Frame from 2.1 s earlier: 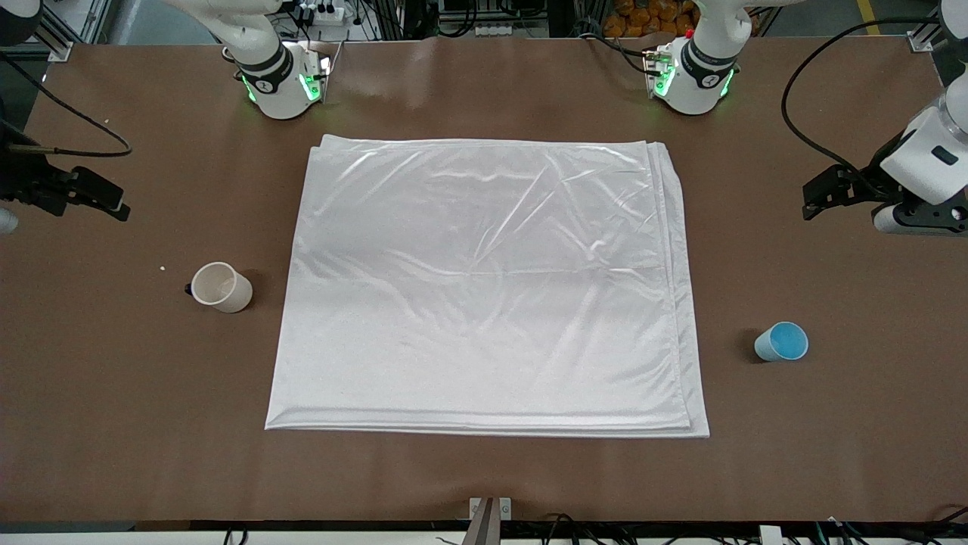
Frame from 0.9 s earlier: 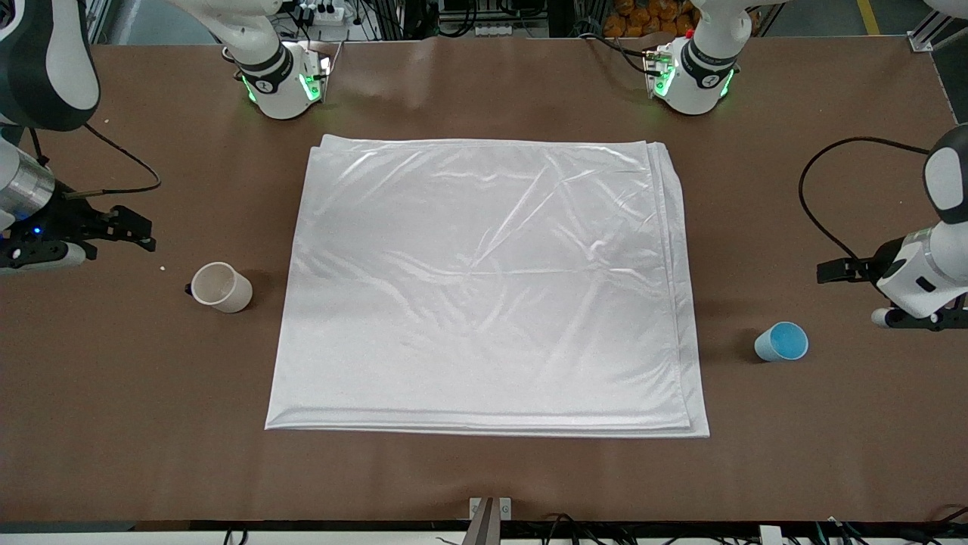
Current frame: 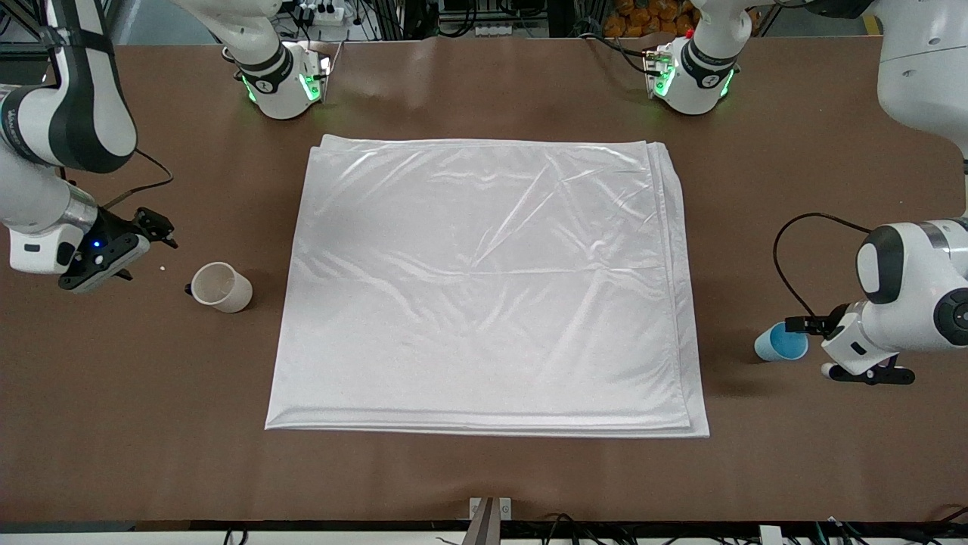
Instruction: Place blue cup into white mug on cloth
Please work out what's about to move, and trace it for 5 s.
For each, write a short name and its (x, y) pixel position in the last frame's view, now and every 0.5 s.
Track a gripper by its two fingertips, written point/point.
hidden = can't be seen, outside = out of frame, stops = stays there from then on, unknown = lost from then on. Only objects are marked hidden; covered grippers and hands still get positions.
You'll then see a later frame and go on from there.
blue cup: (782, 342) (782, 342) (782, 342) (781, 346) (781, 350) (779, 344) (762, 331) (741, 327) (723, 325) (697, 321) (662, 312)
white mug: (221, 288) (221, 288) (221, 288) (221, 288) (221, 288) (221, 288) (221, 288) (221, 292) (245, 294) (320, 285) (394, 276)
robot's left gripper: (792, 328)/(839, 329) (790, 347)/(836, 348) (793, 347)/(824, 348) (792, 349)/(795, 349) (793, 354)/(795, 354) (793, 346)/(795, 346) (773, 332)/(776, 331) (753, 328)/(755, 327) (734, 325)/(737, 325) (708, 321)/(711, 320) (671, 311)/(673, 310)
robot's right gripper: (130, 274)/(172, 245) (146, 296)/(174, 259) (163, 303)/(179, 263) (177, 316)/(181, 277) (183, 314)/(186, 277) (190, 314)/(192, 277) (195, 305)/(196, 290) (191, 306)/(192, 299) (209, 309)/(210, 301) (290, 299)/(291, 290) (365, 283)/(366, 275)

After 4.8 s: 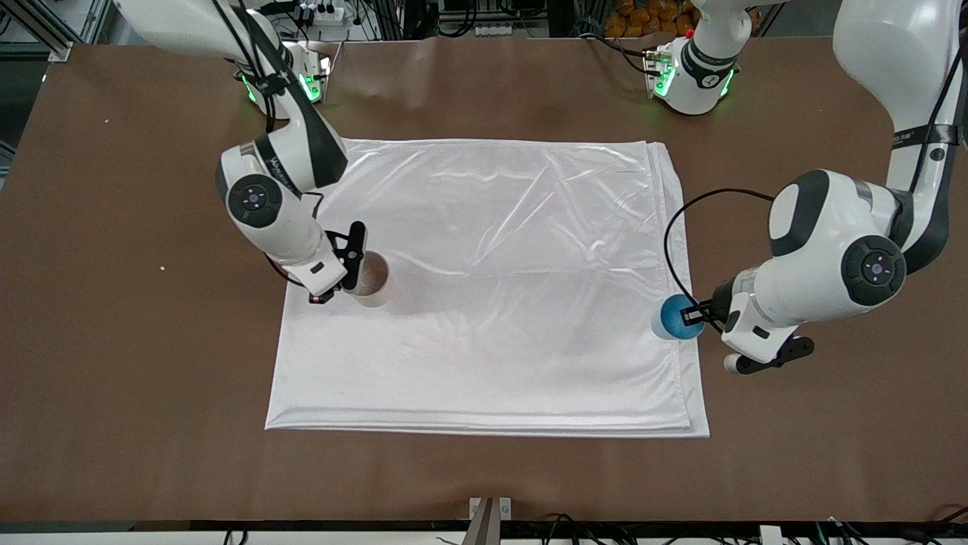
blue cup: (678, 316) (638, 306) (611, 295) (577, 278) (546, 261) (518, 253) (488, 250) (469, 252) (466, 262) (466, 269) (466, 269)
white mug: (369, 279) (431, 272) (457, 271) stops
robot's left gripper: (688, 316)/(691, 315) (649, 304)/(652, 304) (622, 294)/(624, 293) (586, 276)/(588, 275) (557, 259)/(559, 258) (542, 249)/(545, 249) (505, 242)/(508, 241) (482, 252)/(485, 252) (480, 255)/(482, 254) (478, 258)/(488, 256) (466, 264)/(505, 256)
robot's right gripper: (335, 288)/(337, 279) (397, 280)/(399, 272) (424, 281)/(425, 273) (435, 279)/(436, 272) (433, 284)/(435, 270) (421, 304)/(428, 267) (376, 299)/(389, 258) (311, 275)/(333, 231) (234, 268)/(268, 222) (191, 266)/(234, 223) (155, 247)/(207, 208)

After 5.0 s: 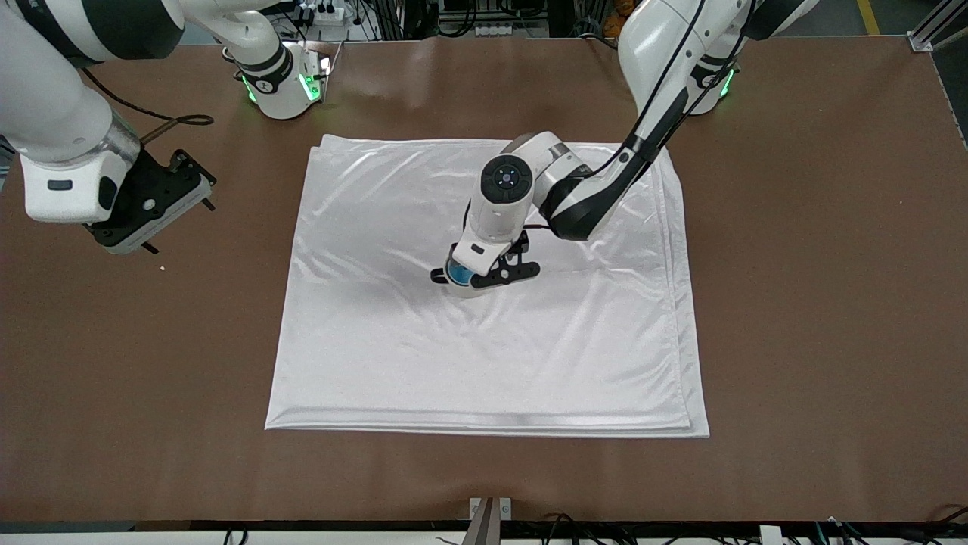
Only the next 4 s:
robot's left gripper: (466, 264)/(505, 256) (537, 314)/(581, 304) (640, 353)/(684, 342) (739, 351)/(789, 346) (777, 323)/(832, 322) (804, 267)/(865, 266) (840, 192)/(905, 190) (849, 184)/(914, 182) (851, 198)/(916, 197)
robot's right gripper: (155, 247)/(207, 208) (150, 246)/(203, 209) (137, 249)/(193, 213) (93, 236)/(159, 213) (43, 210)/(110, 204) (25, 193)/(92, 194) (13, 192)/(80, 195) stops

